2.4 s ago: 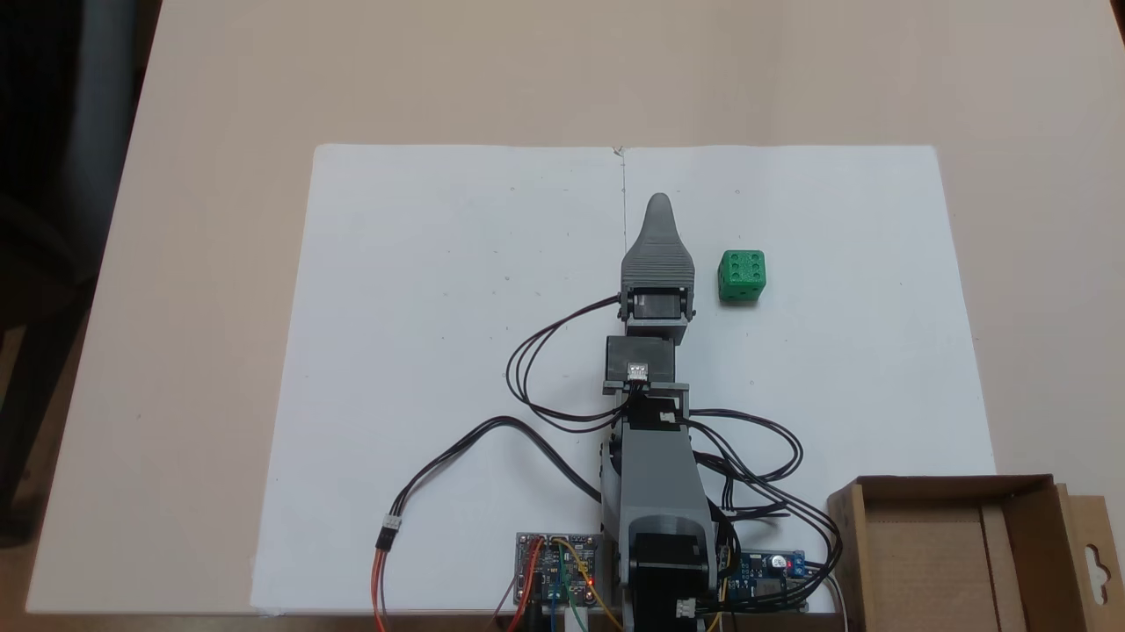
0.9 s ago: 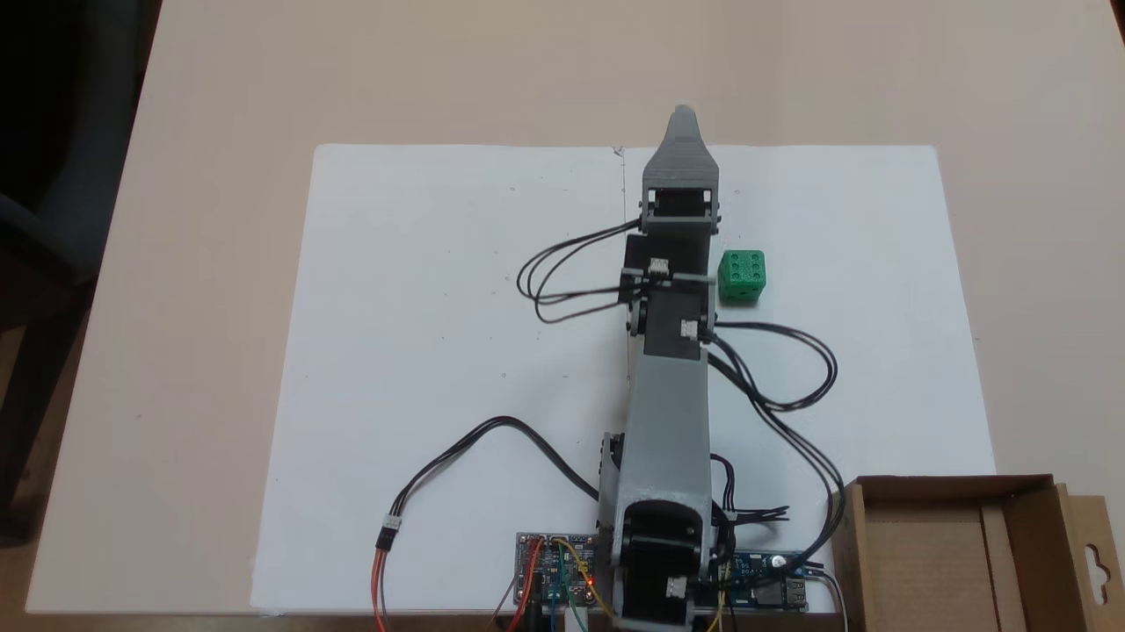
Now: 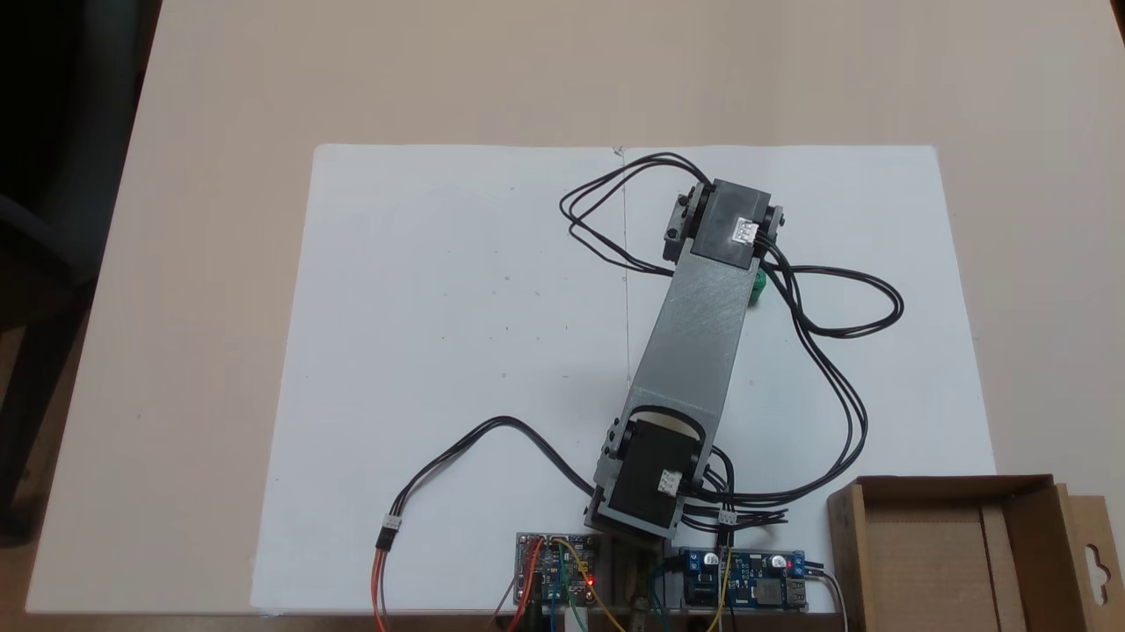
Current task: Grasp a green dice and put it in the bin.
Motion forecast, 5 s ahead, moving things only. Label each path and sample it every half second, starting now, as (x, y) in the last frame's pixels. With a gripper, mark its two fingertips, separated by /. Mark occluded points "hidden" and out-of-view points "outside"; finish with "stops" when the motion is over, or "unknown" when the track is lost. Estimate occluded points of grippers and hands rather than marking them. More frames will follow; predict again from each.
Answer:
gripper: (729, 215)/(698, 273) (801, 215)/(746, 255) (804, 210)/(752, 245) (812, 195)/(760, 231) (801, 205)/(752, 239) (791, 221)/(744, 254) (785, 230)/(740, 262) (785, 233)/(741, 264) (770, 250)/(747, 266) (787, 191)/(762, 209) (893, 182)/(860, 198)

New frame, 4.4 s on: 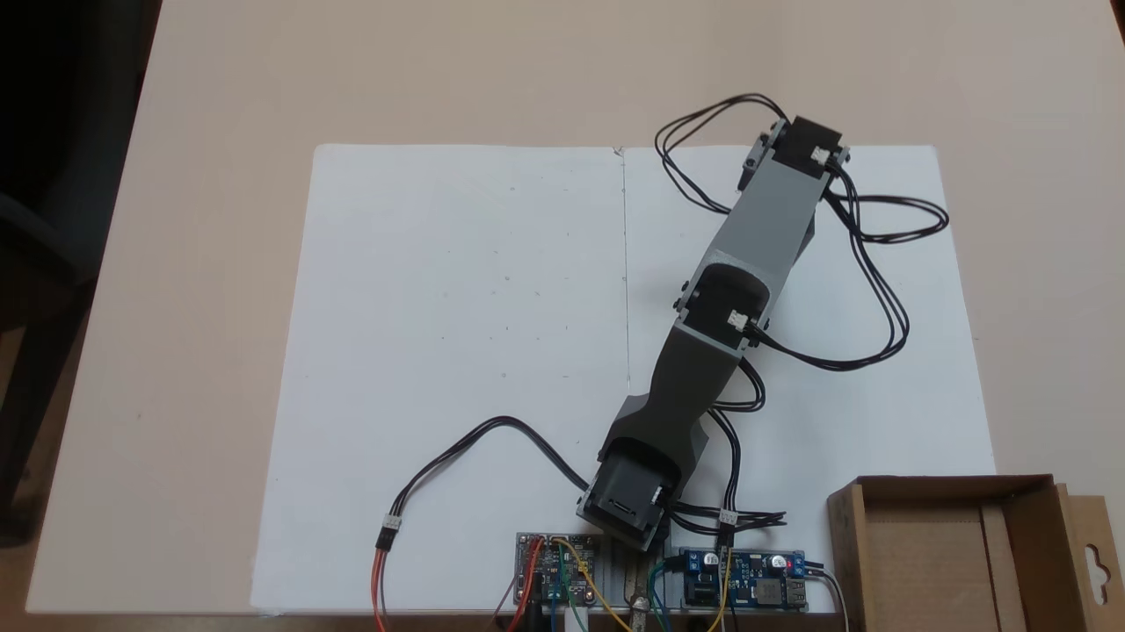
gripper: (786, 212)/(762, 229) (847, 163)/(817, 182) (1079, 350)/(1034, 347) (1055, 561)/(1016, 538) (1044, 583)/(974, 537) outside/(1092, 464) (1108, 208)/(1026, 252) (910, 25)/(866, 97) (744, 16)/(728, 88) (679, 51)/(672, 111) (658, 105)/(653, 153)

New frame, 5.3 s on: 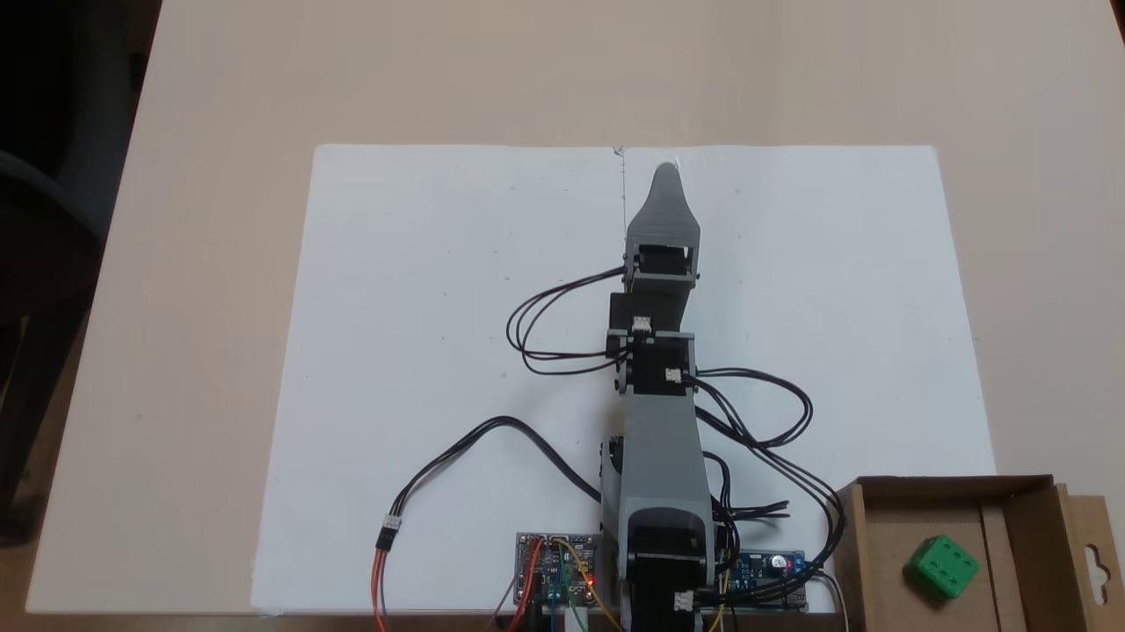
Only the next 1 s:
gripper: (657, 135)/(652, 179) (660, 187)/(655, 221) (651, 200)/(646, 218)

